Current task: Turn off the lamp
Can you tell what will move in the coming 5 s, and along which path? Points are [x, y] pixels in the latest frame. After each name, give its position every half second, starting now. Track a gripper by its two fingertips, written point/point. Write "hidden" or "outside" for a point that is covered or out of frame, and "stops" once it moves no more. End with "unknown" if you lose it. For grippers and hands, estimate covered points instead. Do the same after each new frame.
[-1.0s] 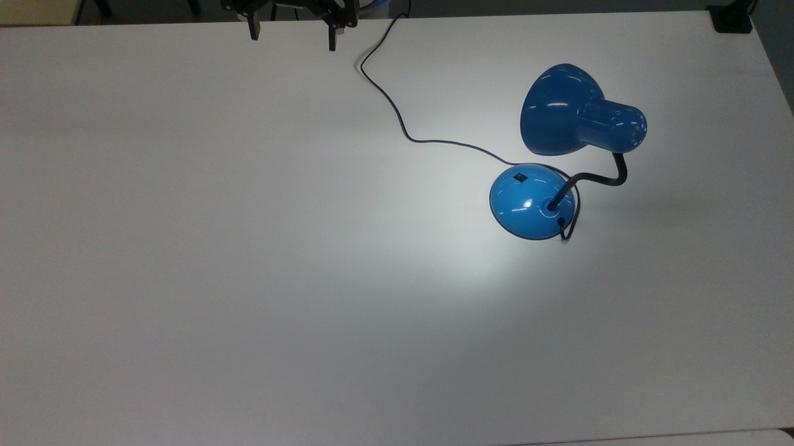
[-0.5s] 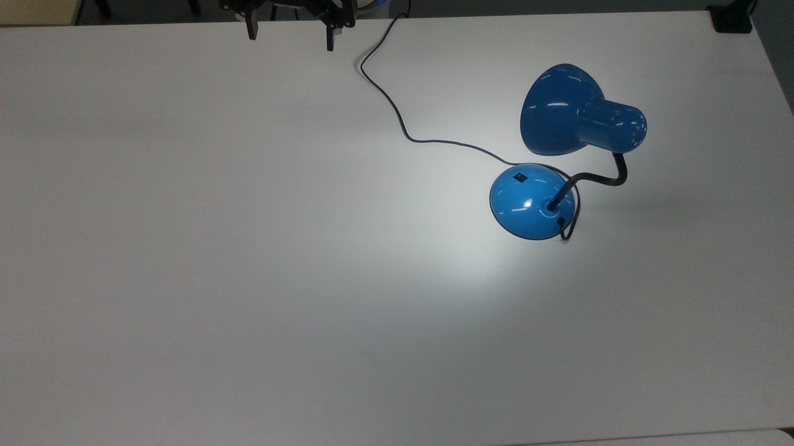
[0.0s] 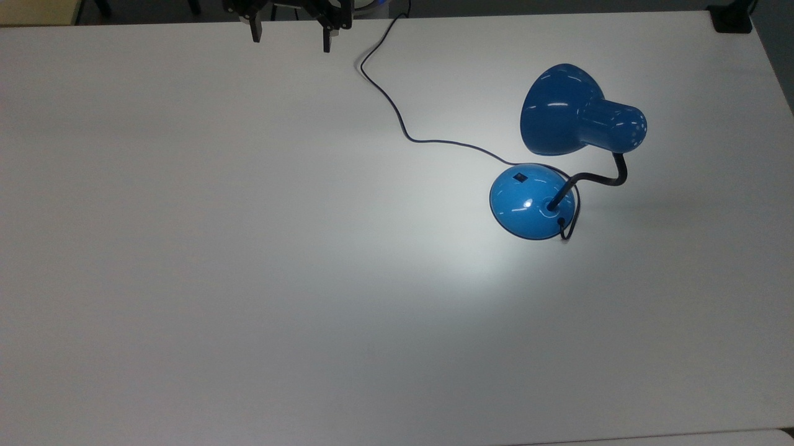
robot gripper: [257, 41]/[326, 51] [284, 49]/[299, 51] [289, 50]/[296, 51] [310, 61]/[316, 62] [369, 90]/[376, 90] [439, 119]/[445, 119] [472, 143]/[477, 141] [494, 165]/[499, 164] [508, 178]/[514, 176] [514, 178]/[519, 177] [515, 179]/[520, 178]

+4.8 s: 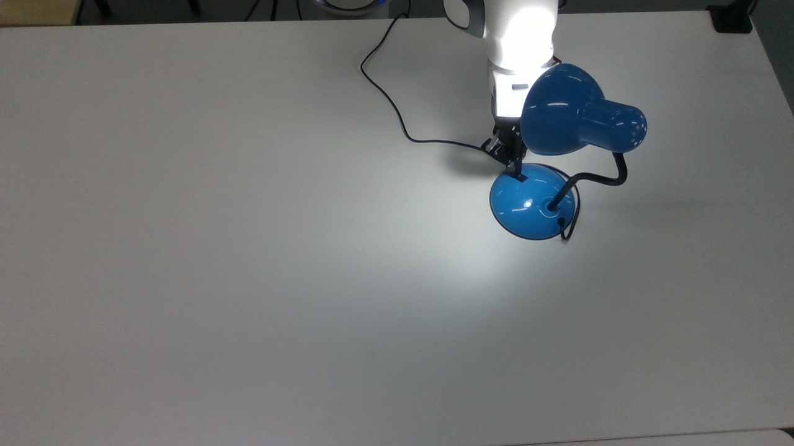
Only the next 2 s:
robot gripper: [515, 178]/[520, 177] [515, 180]/[520, 178] [469, 161]/[474, 161] [394, 127]/[400, 127] [324, 83]/[353, 86]

